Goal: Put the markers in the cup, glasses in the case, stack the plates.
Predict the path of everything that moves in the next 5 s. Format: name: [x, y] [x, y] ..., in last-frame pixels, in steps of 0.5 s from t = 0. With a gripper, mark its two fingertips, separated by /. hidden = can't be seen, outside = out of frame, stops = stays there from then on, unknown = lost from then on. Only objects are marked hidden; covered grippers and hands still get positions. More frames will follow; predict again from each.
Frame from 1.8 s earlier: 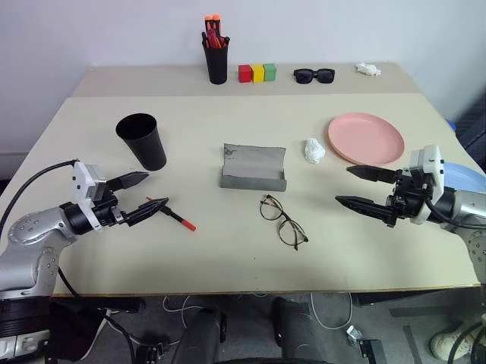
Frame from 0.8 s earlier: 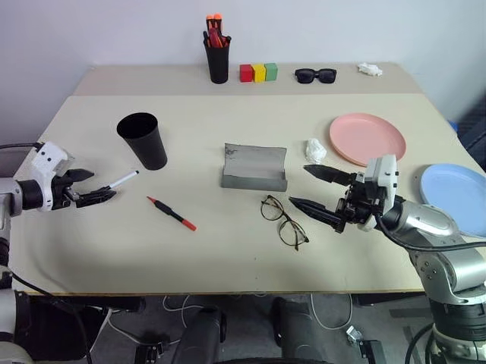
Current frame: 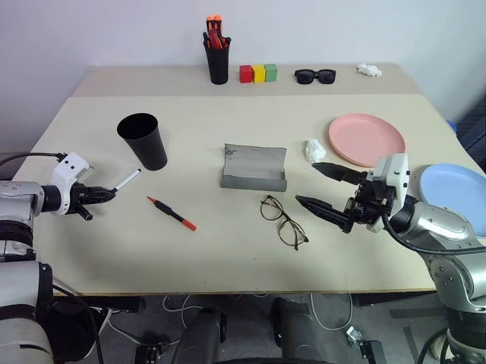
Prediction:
white marker: [119, 185] [95, 154] [75, 86] [104, 62] [117, 74] [121, 81] hidden hidden [148, 144] stops
red and black marker: [172, 213] [172, 213] [172, 213] [172, 213] [172, 213] [172, 213] [172, 213] [172, 213] [172, 213] [168, 201] [151, 141]
left gripper: [114, 193]/[115, 196] [91, 165]/[94, 168] [79, 102]/[84, 105] [108, 79]/[114, 81] [119, 89]/[125, 91] [120, 96]/[132, 98] [121, 103]/[150, 109] [152, 142]/[164, 160] [162, 185]/[164, 214] [165, 185]/[166, 211] [148, 134]/[152, 150]
right gripper: [311, 165]/[295, 196] [307, 162]/[292, 195] [305, 158]/[290, 190] [307, 158]/[290, 190] [307, 152]/[291, 185] [308, 146]/[292, 179] [310, 146]/[294, 179] [309, 148]/[295, 181] [309, 148]/[294, 179] stops

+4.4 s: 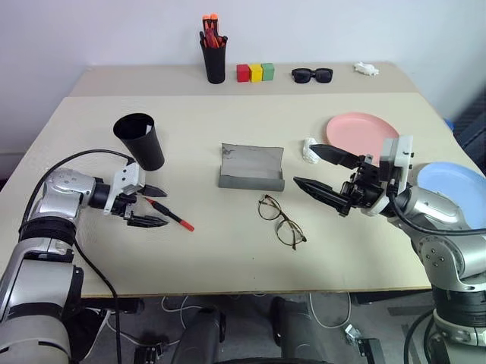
red and black marker: [172, 213] [155, 153] [137, 92] [117, 42] [128, 89] [140, 137] [146, 145] stops
gray glasses case: [254, 168] [254, 168] [254, 168] [254, 168] [254, 168] [254, 168] [254, 169] [253, 171] [247, 171] [238, 182] [229, 193]
left gripper: [168, 195]/[169, 223] [152, 144]/[154, 162] [135, 93]/[140, 101] [116, 48]/[123, 48] [116, 67]/[133, 69] [115, 86]/[143, 91] [153, 114]/[176, 120] [215, 157]/[225, 164] [248, 185]/[251, 190] [237, 196]/[241, 202] [226, 207]/[230, 214]

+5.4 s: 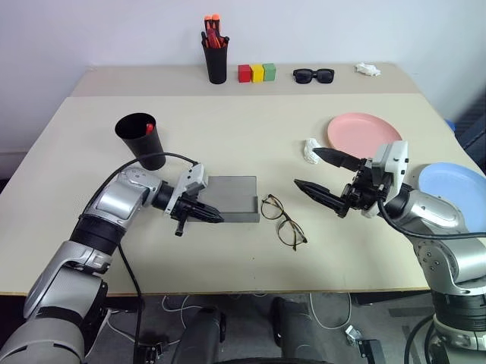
round tortoiseshell eyeglasses: [284, 221] [284, 221] [284, 221] [284, 221] [284, 221] [297, 207] [295, 177] [207, 160] [214, 194] [217, 199] [220, 204]
blue plate: [463, 199] [463, 199] [463, 199] [463, 199] [463, 199] [463, 199] [457, 195] stops
left gripper: [220, 213]/[224, 221] [221, 194]/[219, 216] [209, 184]/[204, 216] [197, 180]/[195, 212] [189, 181]/[185, 212] [193, 175]/[191, 206] [179, 166]/[181, 193] [141, 176]/[147, 201] [144, 179]/[150, 204] [146, 171]/[152, 196] [148, 164]/[154, 187]
right gripper: [312, 149]/[294, 180] [298, 168]/[280, 198] [291, 181]/[272, 206] [295, 191]/[277, 218] [290, 199]/[279, 219] [301, 194]/[295, 205] [298, 171]/[295, 175] [212, 152]/[209, 156] [218, 186]/[215, 190] [224, 173]/[215, 189] [230, 160]/[214, 189]

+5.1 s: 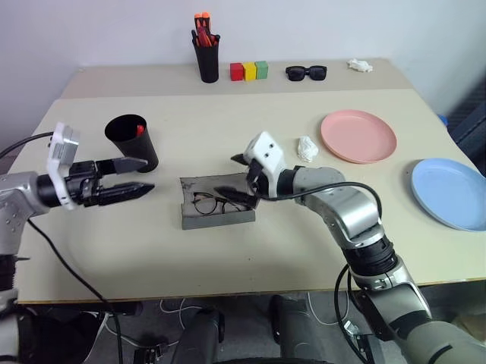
gray glasses case: [217, 202] [217, 202] [217, 202] [217, 202] [217, 202] [217, 202] [217, 202] [216, 209] [220, 220] [223, 224] [225, 225]
round tortoiseshell eyeglasses: [220, 205] [220, 205] [220, 205] [220, 205] [220, 205] [220, 205] [220, 205] [220, 212] [223, 219] [225, 222] hidden
left gripper: [148, 162]/[155, 186] [172, 141]/[180, 149] [192, 143]/[195, 146] [190, 141]/[193, 144] [187, 133]/[190, 135] [198, 144]/[200, 146] [204, 162]/[207, 165] [203, 179]/[205, 181] [213, 197]/[216, 201] [221, 211]/[225, 215] [232, 215]/[236, 218]
right gripper: [231, 158]/[214, 189] [250, 139]/[228, 168] [251, 142]/[229, 171] [252, 141]/[229, 170] [251, 140]/[228, 169] [251, 140]/[228, 168] [251, 142]/[228, 170] [251, 144]/[229, 171] [253, 144]/[230, 171] [255, 143]/[232, 169] [257, 140]/[233, 167]

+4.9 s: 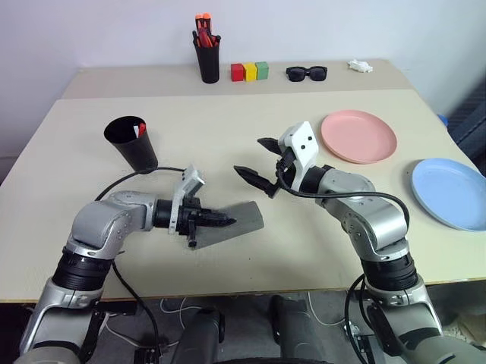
blue plate: [454, 193] [459, 197] [459, 197] [459, 197] [460, 194] [463, 188] [433, 136] [367, 130] [368, 136] [361, 134] [359, 133]
crumpled white tissue: hidden hidden hidden hidden [311, 150] [311, 150] [311, 150] [311, 150] [311, 150] [300, 146] [295, 144]
left gripper: [232, 218]/[236, 221] [232, 200]/[236, 204] [233, 194]/[237, 198] [234, 150]/[240, 164] [230, 136]/[238, 162] [227, 138]/[234, 167] [218, 133]/[229, 161] [211, 130]/[225, 156] stops
right gripper: [257, 140]/[233, 167] [258, 140]/[235, 165] [273, 132]/[247, 155] [331, 134]/[307, 153] [396, 155]/[381, 168] [417, 157]/[410, 164] [403, 130]/[400, 134] [340, 121]/[328, 129] [329, 108]/[295, 126] [315, 141]/[306, 147] [319, 123]/[312, 127]

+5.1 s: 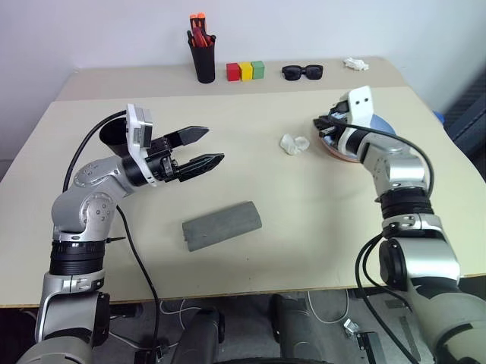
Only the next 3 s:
crumpled white tissue: [295, 144] [295, 144] [295, 144] [321, 121] [368, 83] hidden hidden
left gripper: [209, 129]/[225, 155] [211, 129]/[226, 155] [210, 131]/[226, 157] [211, 129]/[227, 155] [213, 125]/[230, 152] [203, 132]/[219, 158] [187, 148]/[202, 174]
right gripper: [321, 118]/[314, 121] [305, 127]/[283, 146] [297, 133]/[283, 147] [321, 119]/[316, 125] [368, 86]/[364, 90] [351, 107]/[340, 121] [320, 123]/[302, 148]

